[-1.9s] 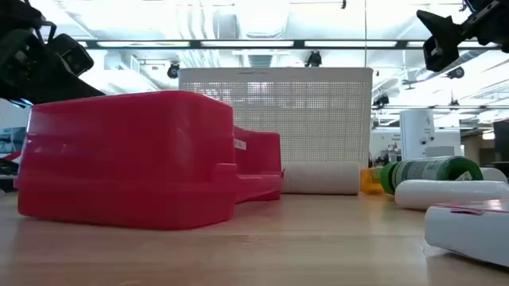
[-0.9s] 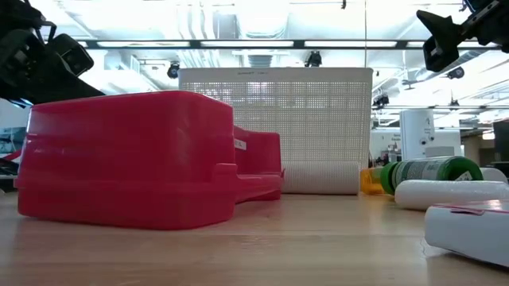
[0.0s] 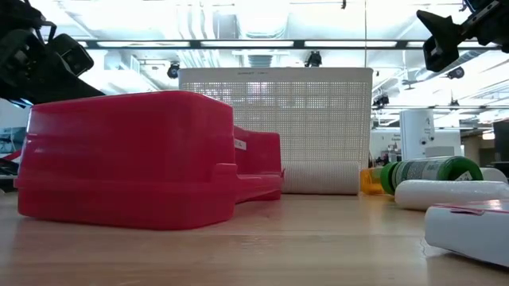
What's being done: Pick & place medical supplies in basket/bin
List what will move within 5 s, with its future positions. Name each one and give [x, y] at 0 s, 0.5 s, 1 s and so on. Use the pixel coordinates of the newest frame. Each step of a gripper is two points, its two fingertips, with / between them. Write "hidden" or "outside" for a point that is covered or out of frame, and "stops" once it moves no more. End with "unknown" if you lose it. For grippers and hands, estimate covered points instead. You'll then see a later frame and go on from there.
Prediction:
robot's right gripper: outside/[418, 13] outside/[418, 13] outside [404, 44]/[410, 80] [453, 93]/[470, 110] [448, 146]/[471, 149] [428, 153]/[454, 157] [426, 179]/[448, 176] [428, 176]/[441, 175] [361, 51]/[370, 66] [326, 10]/[335, 22]

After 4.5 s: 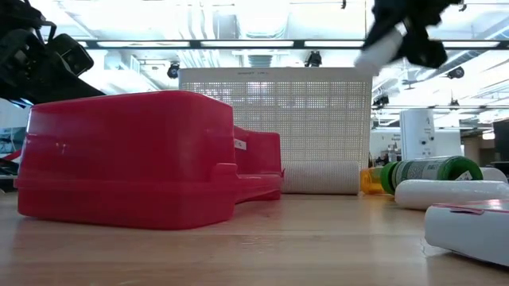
pink bandage roll: hidden hidden hidden hidden hidden hidden hidden hidden [404, 2] [305, 31] hidden
robot's left gripper: [119, 132]/[104, 116] [119, 131]/[104, 116] [119, 132]/[104, 116] [119, 131]/[104, 116] [121, 131]/[108, 116] [118, 133]/[116, 103] [118, 133]/[117, 101] [118, 133]/[117, 101] [118, 133]/[117, 102] [118, 133]/[117, 102] [119, 129]/[119, 96]
robot's right gripper: [361, 51]/[370, 66] [326, 10]/[335, 22] [298, 78]/[313, 84] [283, 21]/[298, 34] [396, 40]/[418, 49] outside outside outside outside [292, 34]/[299, 43] [270, 48]/[288, 59]

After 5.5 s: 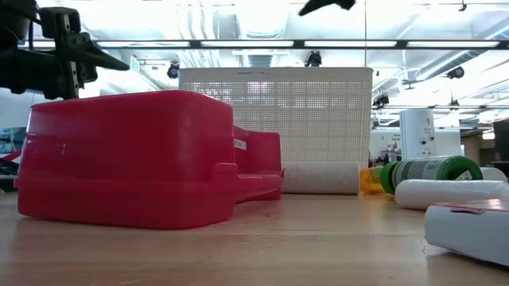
white gauze roll: [482, 180] [482, 180] [482, 180] [483, 179] [483, 179] [430, 121] [327, 43] hidden hidden hidden hidden
green supplement bottle: [431, 178] [431, 178] [431, 178] [431, 178] [431, 178] [404, 177] [372, 184] [357, 186] [322, 185] [311, 185] [344, 186]
plastic-wrapped white gauze roll: [453, 195] [453, 195] [453, 195] [453, 195] [453, 195] [450, 196] [460, 202] [467, 203] stops
robot's left gripper: [129, 115]/[129, 82] [120, 113]/[115, 76] [115, 113]/[108, 74] [114, 113]/[107, 74] [125, 117]/[123, 83] [125, 121]/[126, 87] [124, 126]/[127, 92] [128, 111]/[130, 74] [124, 119]/[126, 82] [119, 120]/[120, 81] [118, 122]/[119, 83]
robot's right gripper: outside/[300, 17] [356, 2]/[389, 22] [469, 91]/outside [457, 145]/[507, 148] [454, 196]/[492, 196] [418, 155]/[437, 161] [294, 11]/[306, 27] [299, 77]/[315, 78] [360, 39]/[377, 48] [389, 142]/[410, 146] [392, 183]/[411, 181]

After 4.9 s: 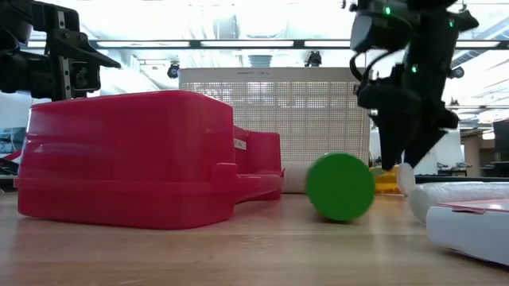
green supplement bottle: [340, 186] [363, 186] [325, 186] [331, 186] [336, 186] [326, 186] [315, 186] [316, 186] [351, 186] [334, 186] [317, 186]
orange pill bottle: [387, 180] [391, 180] [324, 4] hidden hidden hidden hidden hidden hidden hidden hidden
plastic-wrapped white gauze roll: [468, 203] [468, 203] [468, 203] [468, 203] [468, 203] [468, 203] [468, 203] [468, 203] [471, 152] [338, 48] hidden
white and red cardboard box: [480, 231] [480, 231] [480, 231] [480, 231] [480, 231] [480, 231] [480, 231] [480, 231] [503, 233] stops
robot's left gripper: [118, 120]/[119, 81] [117, 128]/[120, 91] [117, 128]/[120, 90] [118, 125]/[120, 88] [64, 116]/[71, 88] [80, 119]/[80, 100] [78, 131]/[75, 113] [78, 124]/[74, 104] [74, 130]/[69, 112] [76, 136]/[72, 119] [78, 134]/[76, 116]
robot's right gripper: [387, 172]/[406, 172] [397, 182]/[408, 181] outside/[328, 17] [289, 42]/[306, 54] [296, 39]/[313, 49] [384, 20]/[395, 38] [443, 74]/[418, 95] [474, 217]/[432, 203] [440, 163]/[439, 163] [308, 11]/[314, 14] [286, 35]/[299, 50]

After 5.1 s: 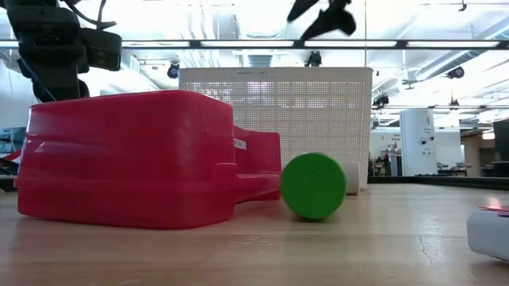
green supplement bottle: [313, 186] [336, 186] [345, 186] [337, 181] [366, 129] [310, 6] hidden hidden hidden hidden hidden
robot's left gripper: [81, 134]/[79, 117] [100, 123]/[94, 101] [94, 119]/[82, 94] [85, 119]/[73, 96] [79, 125]/[68, 105] [86, 123]/[77, 104] [85, 123]/[79, 102] [89, 123]/[84, 104] [84, 124]/[82, 103] stops
robot's right gripper: [289, 22]/[301, 39] [368, 12]/[398, 38] [302, 118]/[371, 142] [289, 173]/[360, 188] [333, 150]/[366, 154] outside/[328, 16] [279, 6]/[304, 30] [385, 84]/[412, 82] [347, 155]/[364, 149] [323, 175]/[340, 171] [339, 191]/[352, 190]

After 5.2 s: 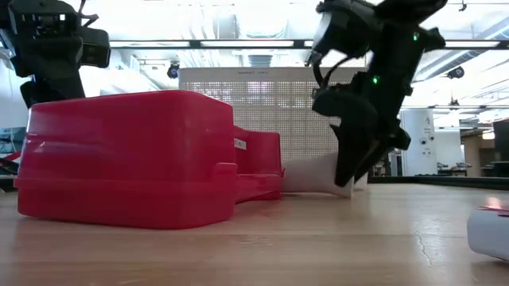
red first aid case: [147, 160] [99, 157] stops
beige elastic bandage roll: [307, 176] [269, 57] [286, 50] hidden hidden hidden hidden hidden hidden hidden hidden
white and red cardboard box: [503, 233] [503, 233] [503, 233] [503, 233] [503, 233] [503, 233] [499, 235] [488, 239] [486, 238] [481, 239] [469, 240]
robot's left gripper: [81, 127]/[84, 105] [82, 127]/[83, 105] [81, 127]/[81, 105] [73, 125]/[68, 102] [91, 109]/[74, 82] [129, 28]/outside [175, 4]/outside outside outside [361, 60]/outside [349, 86]/[367, 2]
robot's right gripper: [340, 185]/[345, 185] [315, 48]/[315, 48] [302, 31]/[307, 32] [296, 2]/[314, 21] outside outside outside outside outside outside outside

